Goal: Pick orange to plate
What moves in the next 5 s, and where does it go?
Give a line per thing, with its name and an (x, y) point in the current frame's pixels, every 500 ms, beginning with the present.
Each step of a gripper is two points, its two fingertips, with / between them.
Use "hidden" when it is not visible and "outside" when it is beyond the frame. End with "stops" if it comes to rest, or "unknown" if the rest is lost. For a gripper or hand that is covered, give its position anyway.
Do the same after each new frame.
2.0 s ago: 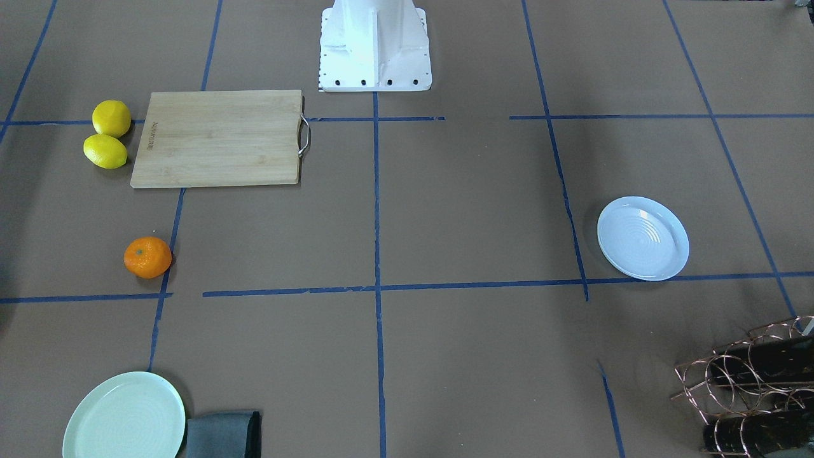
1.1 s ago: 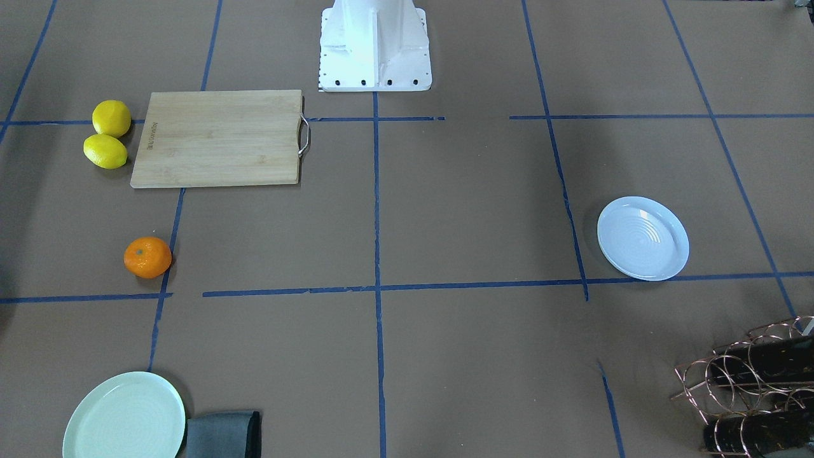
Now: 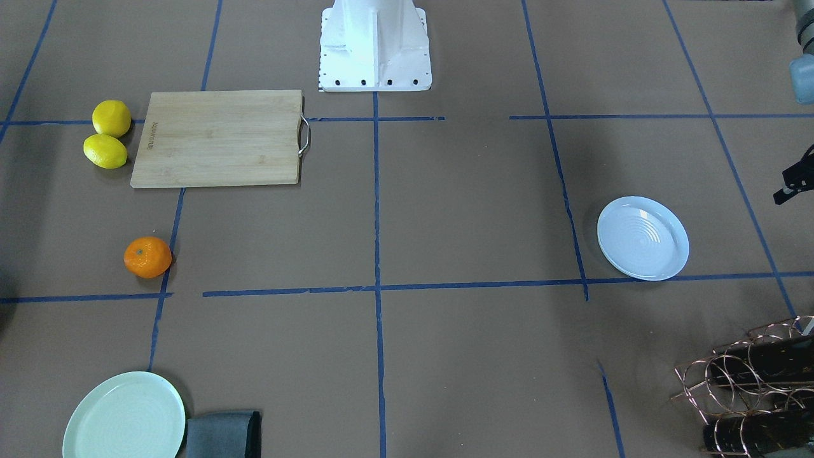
pale blue plate: (642, 238) (642, 238) (642, 238) (642, 238) (642, 238) (642, 238) (642, 238) (642, 234) (641, 231) (621, 228) (522, 230)
robot's left gripper: outside/(778, 201) (761, 211)/(719, 206) (729, 218)/(691, 217) (718, 229)/(684, 229) (705, 238)/(678, 238) (696, 239)/(672, 238) (688, 239)/(670, 238) (681, 238)/(676, 238) (682, 229)/(681, 229) (675, 228)/(674, 228) (589, 232)/(588, 232)
robot's right gripper: outside outside outside outside outside outside outside outside outside (26, 204)/outside (115, 217)/(67, 218)

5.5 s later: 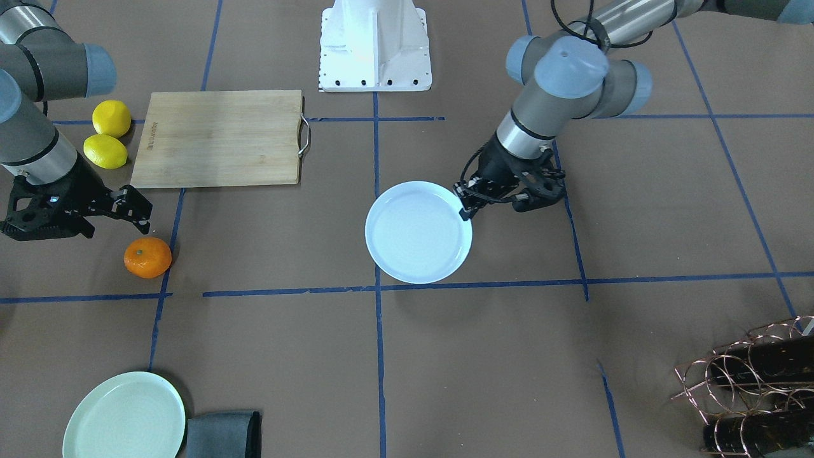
pale blue plate: (418, 232) (404, 235) (389, 238) (376, 240) stops
orange: (147, 257) (147, 257) (147, 257) (147, 257) (147, 257) (153, 256) (186, 252) (219, 247) (267, 243) (323, 240) (361, 240)
robot's left gripper: (468, 216)/(467, 216) (423, 219)/(422, 220) (434, 225)/(420, 228) (469, 219)/(432, 225) (481, 219)/(443, 225) (489, 219)/(451, 224) (505, 223)/(466, 227) (581, 215)/(533, 212) (685, 201)/(632, 196) (723, 194)/(670, 188) (770, 199)/(713, 194)
robot's right gripper: (161, 227)/(113, 230) (168, 231)/(120, 234) (170, 235)/(123, 237) (184, 248)/(137, 250) (187, 251)/(140, 253) (189, 252)/(143, 253) (189, 253)/(151, 255) (235, 246)/(198, 248) (322, 234)/(286, 235) (368, 232)/(332, 234) (394, 240)/(358, 241)

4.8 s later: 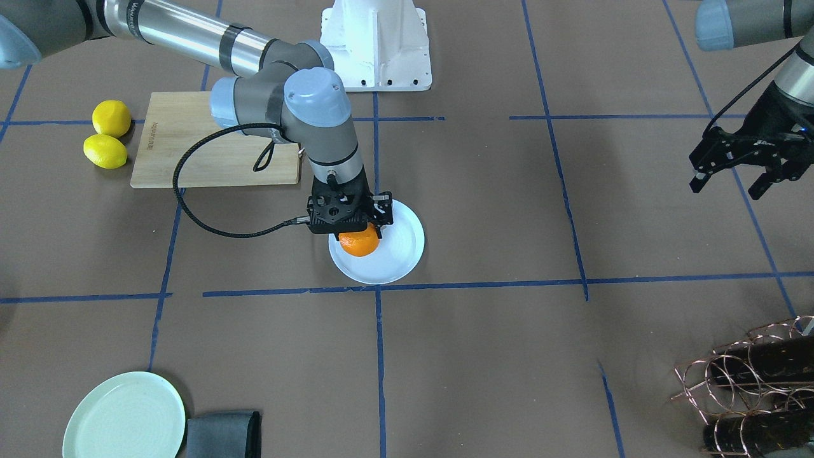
orange: (359, 238) (366, 243) (373, 248) stops
robot's left gripper: (757, 197)/(701, 191) (775, 201)/(719, 197) (775, 202)/(719, 197) outside/(764, 193) outside outside outside outside outside outside outside
robot's right gripper: (389, 237)/(354, 239) (401, 238)/(358, 239) (401, 230)/(355, 230) (331, 194)/(277, 195) (183, 182)/(123, 188) (17, 175)/outside outside outside outside stops

